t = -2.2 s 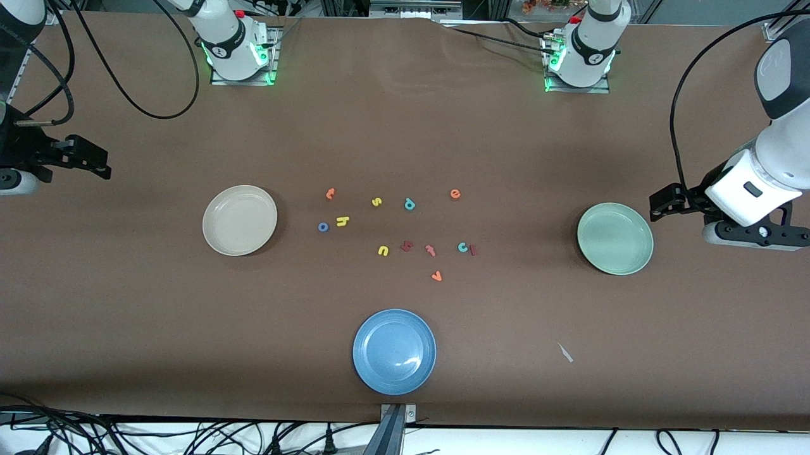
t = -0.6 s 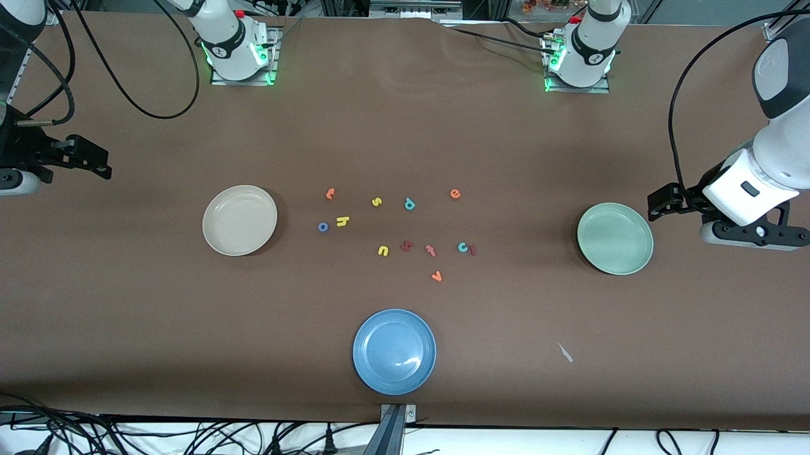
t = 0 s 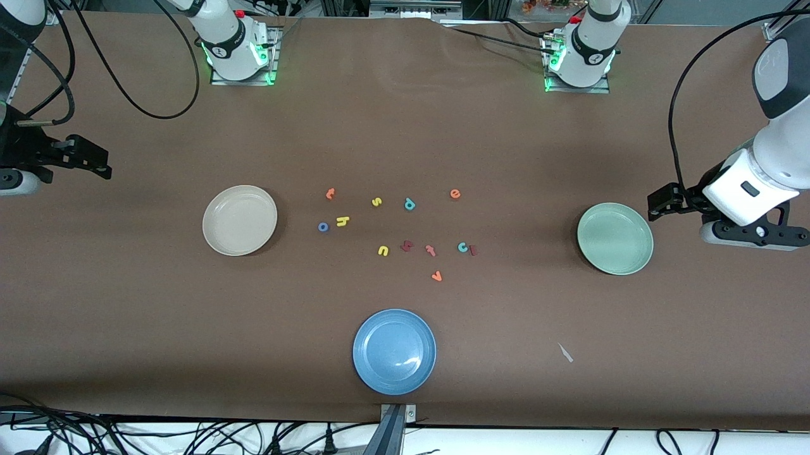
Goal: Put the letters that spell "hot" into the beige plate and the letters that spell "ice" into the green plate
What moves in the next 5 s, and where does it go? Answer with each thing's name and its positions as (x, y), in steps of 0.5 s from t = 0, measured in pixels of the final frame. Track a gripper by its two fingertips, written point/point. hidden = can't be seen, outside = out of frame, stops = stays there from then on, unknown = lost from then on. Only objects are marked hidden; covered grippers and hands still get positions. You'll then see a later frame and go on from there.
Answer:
robot's left gripper: (651, 216)/(701, 220) (651, 216)/(701, 220) (652, 216)/(702, 220) (653, 216)/(704, 221) (653, 216)/(704, 221) (654, 216)/(704, 221) (653, 216)/(704, 221) (652, 216)/(702, 221) (648, 214)/(697, 219) (587, 214)/(630, 215) (509, 230)/(547, 223)
robot's right gripper: (54, 178)/(108, 174) (54, 178)/(108, 174) (54, 178)/(108, 174) (54, 178)/(108, 175) (54, 178)/(108, 175) (58, 180)/(111, 176) (83, 191)/(132, 186) (113, 203)/(160, 196) (176, 220)/(221, 213) (233, 225)/(274, 226) (271, 208)/(306, 215)

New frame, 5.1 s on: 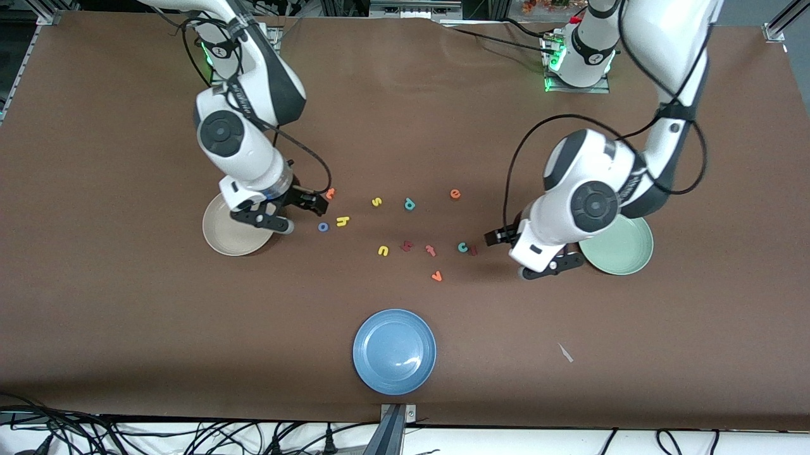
orange letter t: (330, 193) (330, 193) (330, 193) (330, 193) (330, 193) (330, 193) (330, 193) (304, 199) (267, 207) (259, 217) (266, 225)
robot's left gripper: (493, 239)/(528, 229) (457, 255)/(484, 236) (453, 262)/(474, 240) (454, 262)/(469, 246) (451, 261)/(466, 244) (450, 259)/(464, 242) (452, 262)/(466, 245) (453, 260)/(467, 242) (452, 256)/(466, 240) (455, 252)/(460, 246) (471, 248)/(478, 242)
robot's right gripper: (285, 204)/(319, 213) (306, 200)/(337, 207) (314, 191)/(344, 198) (319, 188)/(348, 195) (319, 187)/(345, 193) (326, 190)/(339, 193) (330, 191)/(336, 192) (307, 196)/(313, 197) (252, 210)/(259, 209) (238, 211)/(259, 209) (244, 218)/(266, 217)

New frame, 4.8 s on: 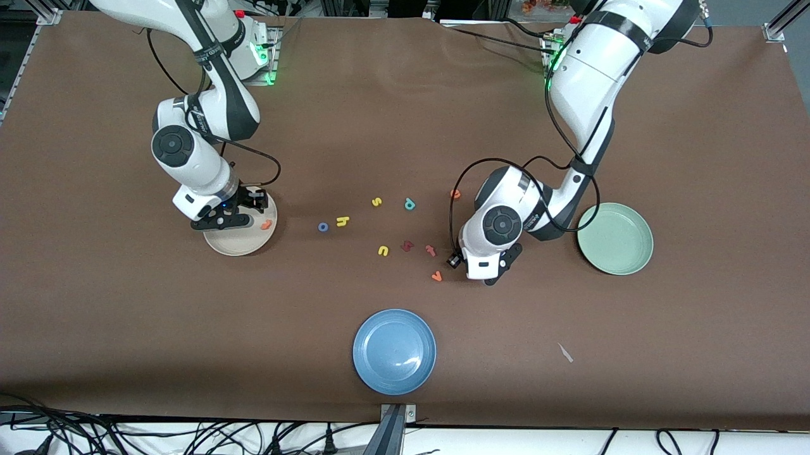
blue letter o: (323, 226) (323, 226) (323, 226) (323, 226) (323, 226) hidden hidden (256, 233) (256, 233) hidden (256, 233)
robot's left gripper: (456, 252)/(462, 246) (526, 235)/(534, 230) (620, 218)/(629, 216) (603, 227)/(611, 225) (600, 236)/(624, 231) (541, 241)/(573, 224) (487, 254)/(509, 229) (473, 258)/(490, 231) (462, 252)/(474, 228) (467, 254)/(476, 237) (473, 250)/(474, 247)
robot's right gripper: (237, 212)/(260, 210) (266, 222)/(288, 222) (299, 226)/(321, 228) (307, 227)/(328, 229) (312, 228)/(330, 229) (317, 229)/(326, 230) (299, 226)/(309, 226) (251, 229)/(261, 228) (234, 230)/(264, 226) (292, 217)/(321, 219) (325, 218)/(353, 219)

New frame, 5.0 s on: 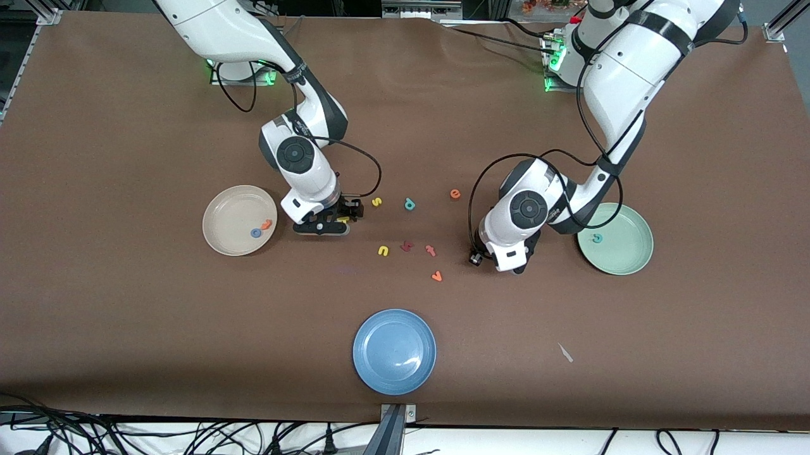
yellow letter h: (342, 221) (342, 221) hidden hidden hidden hidden (233, 222) stops
robot's left gripper: (473, 250)/(474, 247) (513, 257)/(515, 255) (604, 225)/(606, 224) (613, 221)/(615, 220) (605, 222)/(607, 222) (599, 226)/(601, 225) (599, 227)/(605, 225) (574, 236)/(602, 224) (502, 221)/(532, 203) (455, 202)/(483, 184) (435, 188)/(462, 171)
robot's right gripper: (325, 218)/(353, 219) (328, 223)/(355, 222) (331, 223)/(355, 222) (337, 224)/(350, 223) (309, 226)/(322, 225) (236, 226)/(250, 223) (207, 215)/(240, 208) (184, 212)/(225, 204) (146, 185)/(192, 179) (113, 173)/(162, 167) (105, 174)/(155, 167)

